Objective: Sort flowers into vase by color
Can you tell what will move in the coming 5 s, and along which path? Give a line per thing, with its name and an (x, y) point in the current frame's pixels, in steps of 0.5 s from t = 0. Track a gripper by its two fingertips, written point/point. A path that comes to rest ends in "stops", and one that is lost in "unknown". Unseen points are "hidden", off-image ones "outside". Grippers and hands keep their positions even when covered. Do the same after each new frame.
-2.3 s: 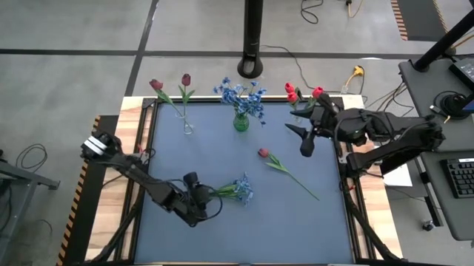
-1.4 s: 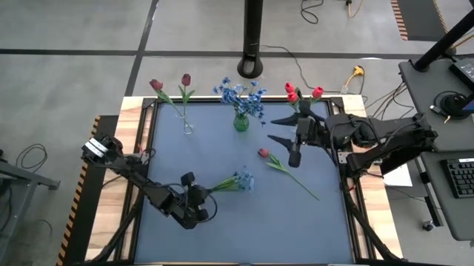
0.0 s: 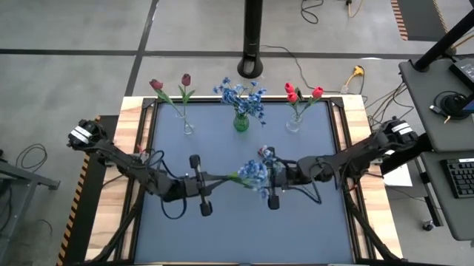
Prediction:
blue flower bunch: (247, 176) (253, 173) (257, 172) (254, 164) (248, 149) (247, 125) (254, 115) (258, 115) stops
robot's left gripper: (228, 178)/(228, 178) (233, 176)/(233, 176) (238, 176)/(238, 176) (238, 173)/(238, 177) (231, 167)/(234, 175) (238, 173)/(238, 180) (239, 150)/(239, 155) (236, 137)/(237, 143) (229, 122)/(236, 135) (235, 116)/(244, 129) (237, 111)/(245, 123)
robot's right gripper: (245, 185)/(244, 173) (238, 185)/(238, 170) (235, 179)/(235, 167) (234, 174)/(234, 173) (241, 152)/(241, 152) (244, 133)/(244, 133) (245, 122)/(245, 121) stops

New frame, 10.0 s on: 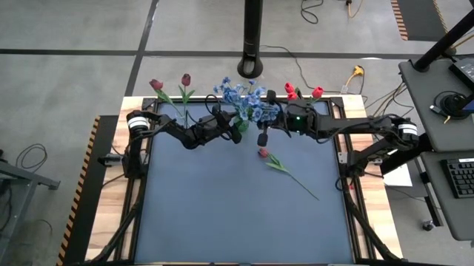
blue flower bunch: (258, 115) (254, 110) (250, 105) (247, 103) (245, 102) (243, 103) stops
robot's right gripper: (243, 115)/(243, 114) (238, 108)/(239, 107) (239, 106)/(239, 105) (239, 105)/(239, 105) (235, 108)/(236, 108) (235, 110)/(235, 110) (237, 108)/(237, 108) (237, 108)/(237, 108) (237, 108)/(237, 108) (236, 111)/(238, 107) (238, 115)/(242, 107)

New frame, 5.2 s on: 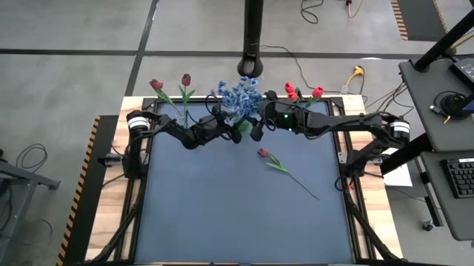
dark pink tulip: (282, 168) (282, 168) (282, 168) (282, 168) (282, 168) (282, 168) (282, 168) (282, 171) (271, 169) (242, 169) (227, 172)
robot's left gripper: (239, 113)/(243, 119) (238, 112)/(244, 119) (238, 113)/(245, 121) (235, 113)/(242, 122) (231, 121)/(237, 130) (220, 145)/(225, 155) (220, 167)/(221, 180) (219, 173)/(219, 187) (216, 166)/(217, 181) (219, 163)/(221, 178) (227, 158)/(231, 173)
robot's right gripper: (242, 114)/(245, 106) (245, 116)/(248, 108) (248, 116)/(251, 108) (255, 119)/(259, 110) (269, 139)/(271, 131) (282, 161)/(286, 156) (277, 170)/(281, 163) (278, 168)/(278, 168) (273, 174)/(273, 174) (242, 171)/(242, 171) (226, 172)/(226, 172)

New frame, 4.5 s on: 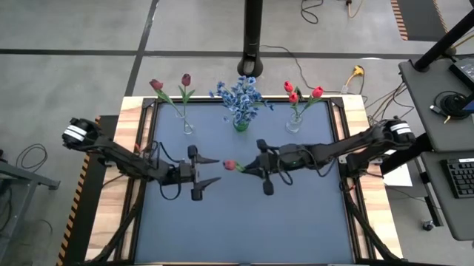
dark pink tulip: (242, 169) (227, 172) (223, 170) (222, 167) (205, 148) (186, 123) (175, 102) (175, 98) (178, 99) (177, 100) (175, 102)
robot's left gripper: (219, 163)/(221, 178) (227, 158)/(231, 173) (228, 160)/(230, 169) (229, 163)/(229, 165) (219, 148)/(220, 148) (191, 115)/(191, 115) (179, 92)/(179, 92) (177, 87)/(177, 87) (181, 87)/(181, 87) (177, 86)/(178, 87) (174, 89)/(180, 92)
robot's right gripper: (242, 171)/(242, 171) (226, 172)/(226, 172) (224, 172)/(224, 172) (224, 176)/(223, 168) (231, 170)/(231, 158) (245, 163)/(245, 151) stops

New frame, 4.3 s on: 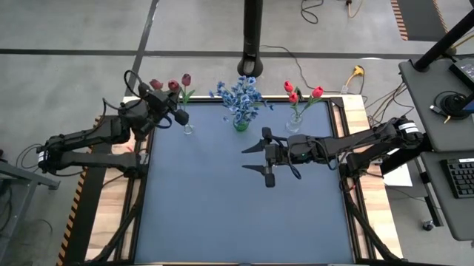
dark pink tulip: (178, 99) (176, 101) (174, 103) (173, 106) (179, 115) stops
robot's left gripper: (181, 87)/(181, 87) (176, 88)/(180, 90) (173, 89)/(181, 94) (162, 81)/(177, 90) (177, 98)/(187, 114) (168, 170)/(169, 192) (179, 228)/(179, 251) (226, 237)/(225, 250) (216, 220)/(216, 221) (195, 193)/(195, 193) (187, 179)/(187, 179)
robot's right gripper: (243, 165)/(242, 153) (243, 165)/(242, 153) (243, 165)/(242, 153) (243, 165)/(242, 153) (258, 167)/(257, 154) (281, 172)/(278, 159) (296, 202)/(290, 190) (302, 209)/(297, 196) (317, 193)/(312, 181) (325, 184)/(320, 171) (323, 171)/(320, 159)

